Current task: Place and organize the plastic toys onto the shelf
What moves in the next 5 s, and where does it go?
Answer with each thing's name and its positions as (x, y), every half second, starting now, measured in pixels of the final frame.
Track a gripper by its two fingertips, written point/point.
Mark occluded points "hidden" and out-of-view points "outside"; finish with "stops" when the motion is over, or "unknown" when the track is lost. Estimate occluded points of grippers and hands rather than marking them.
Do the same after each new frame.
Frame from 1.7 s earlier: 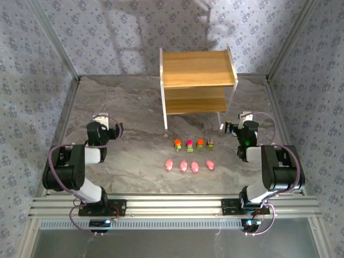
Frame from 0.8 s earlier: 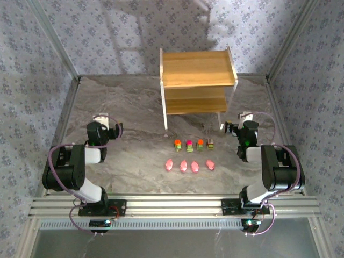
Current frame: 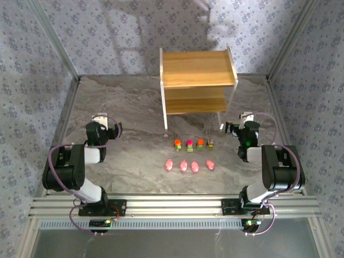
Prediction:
robot's left gripper: (100, 124)/(117, 123) (97, 123)/(116, 122) (107, 122)/(129, 124) (127, 125)/(147, 128) (133, 132)/(153, 136) (139, 133)/(157, 137) (141, 133)/(159, 137) stops
robot's right gripper: (230, 122)/(249, 123) (233, 123)/(251, 125) (244, 120)/(264, 127) (242, 126)/(262, 136) (218, 140)/(241, 141) (207, 154)/(226, 151) (209, 165)/(223, 164) (208, 166)/(220, 166) (207, 167)/(218, 166) (206, 166)/(215, 164) (205, 167)/(215, 166)

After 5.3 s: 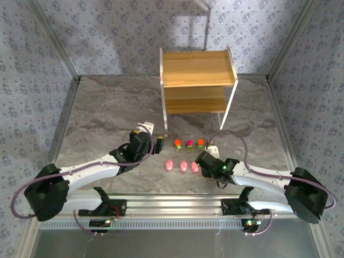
robot's right gripper: (205, 167)/(214, 166) (206, 166)/(215, 165) (206, 166)/(214, 165) (206, 166)/(213, 165) (205, 165)/(213, 165) (205, 166)/(213, 166) (205, 165)/(213, 165) (207, 164)/(213, 164) (208, 160)/(213, 160) (204, 143)/(209, 143) (206, 129)/(211, 130)

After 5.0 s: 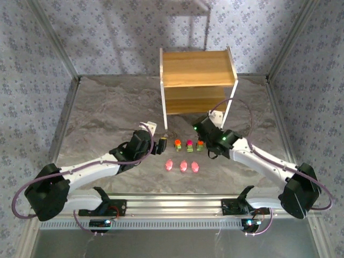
robot's left gripper: (146, 133)/(164, 139) (154, 135)/(170, 142) (158, 138)/(172, 146) (161, 138)/(174, 147) (166, 141)/(178, 150) stops
robot's right gripper: (206, 129)/(211, 130) (209, 117)/(214, 118) (212, 112)/(217, 113) (212, 108)/(217, 110) (215, 106)/(220, 108) (214, 104)/(219, 106) (214, 108)/(218, 110) (214, 108)/(218, 110) (213, 106)/(217, 108) stops

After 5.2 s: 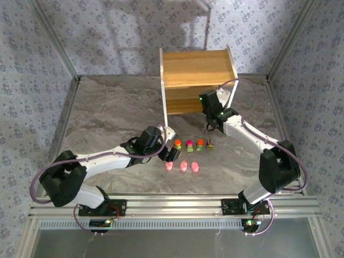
robot's right gripper: (213, 104)/(218, 106) (213, 103)/(219, 106) (212, 103)/(219, 106) (212, 103)/(220, 106) (210, 105)/(219, 108) (208, 112)/(218, 115) (201, 126)/(212, 128) (197, 142)/(209, 141) (195, 156)/(205, 155) (191, 165)/(201, 164) (190, 169)/(200, 168)

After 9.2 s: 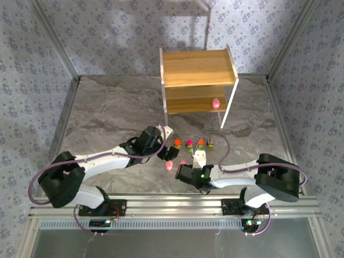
robot's right gripper: (194, 167)/(199, 167) (195, 166)/(201, 166) (197, 165)/(203, 165) (200, 158)/(206, 158) (201, 145)/(207, 146) (203, 132)/(209, 133) (203, 117)/(209, 118) (206, 110)/(212, 111) (204, 109)/(210, 110) (203, 106)/(209, 107) (203, 104)/(209, 105)

